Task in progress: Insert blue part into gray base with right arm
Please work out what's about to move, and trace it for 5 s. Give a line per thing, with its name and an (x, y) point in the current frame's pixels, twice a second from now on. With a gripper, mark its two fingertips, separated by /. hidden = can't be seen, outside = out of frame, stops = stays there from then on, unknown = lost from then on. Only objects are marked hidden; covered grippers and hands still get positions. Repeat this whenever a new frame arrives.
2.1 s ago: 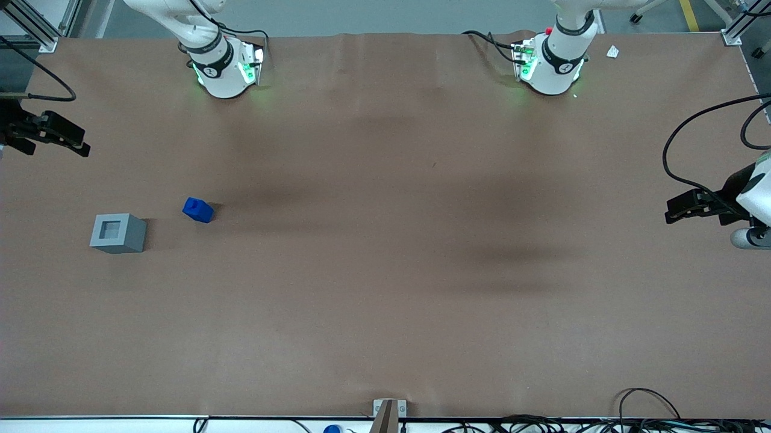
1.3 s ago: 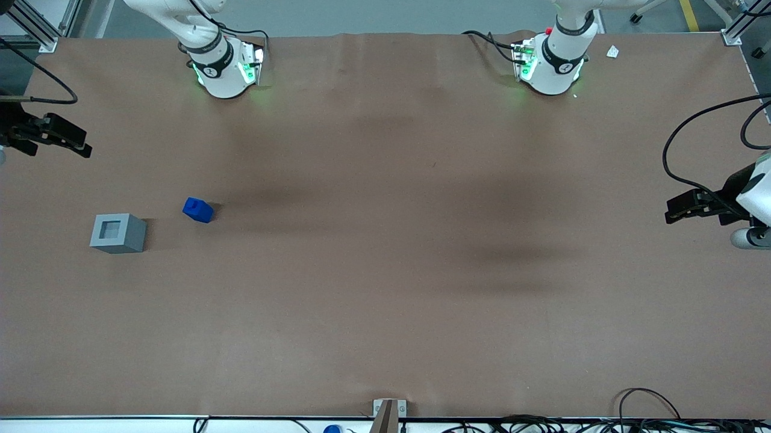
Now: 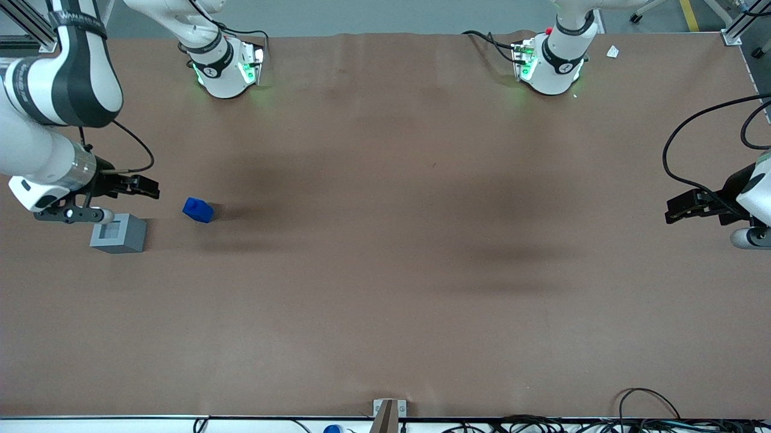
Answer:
gripper: (119, 195)/(157, 195) (142, 211)/(175, 213) (167, 214)/(196, 218) (174, 210)/(201, 214) (169, 213)/(197, 218) (163, 206)/(191, 212) (183, 200)/(210, 208) (185, 206)/(212, 214) (188, 205)/(211, 213) stops

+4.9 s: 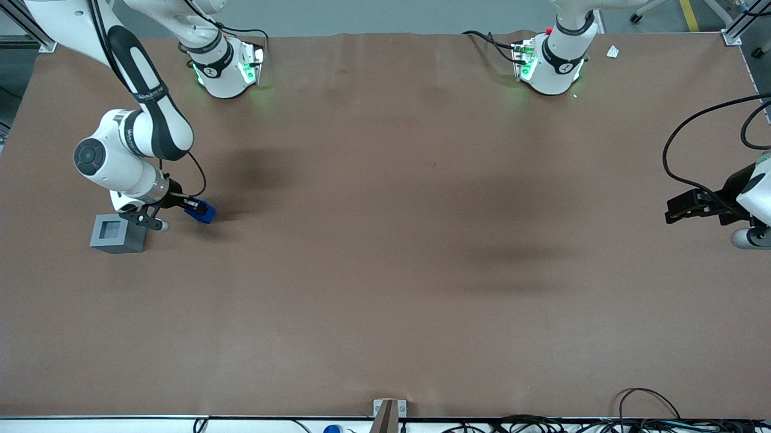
blue part: (200, 212) (194, 214) (186, 215) (153, 212) (105, 196) (96, 215) (100, 225) stops
gripper: (193, 207)/(207, 211) (190, 211)/(204, 214) (179, 211)/(194, 215) (139, 208)/(156, 212) (92, 193)/(112, 196) (80, 212)/(99, 213) (92, 227)/(110, 227) stops

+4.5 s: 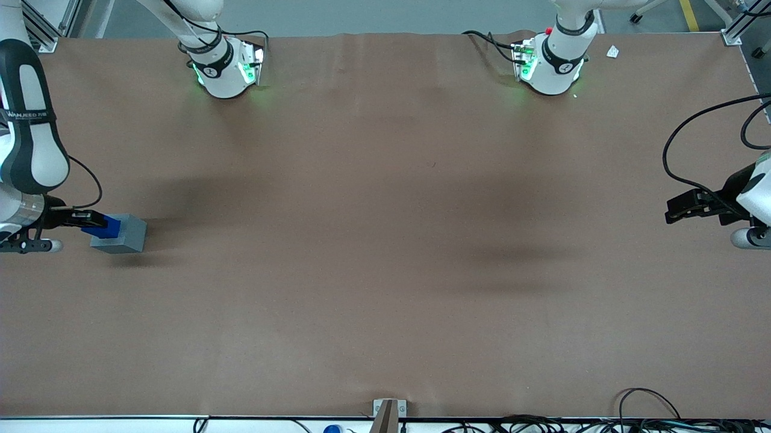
gripper: (91, 226)/(108, 225) (94, 226)/(110, 226) (94, 226)/(111, 226) (93, 226)/(113, 226) (91, 227)/(116, 226) (86, 226)/(117, 225) (79, 226)/(110, 225) (60, 210)/(93, 209) (54, 183)/(92, 184) (58, 159)/(100, 162) (41, 137)/(88, 138)

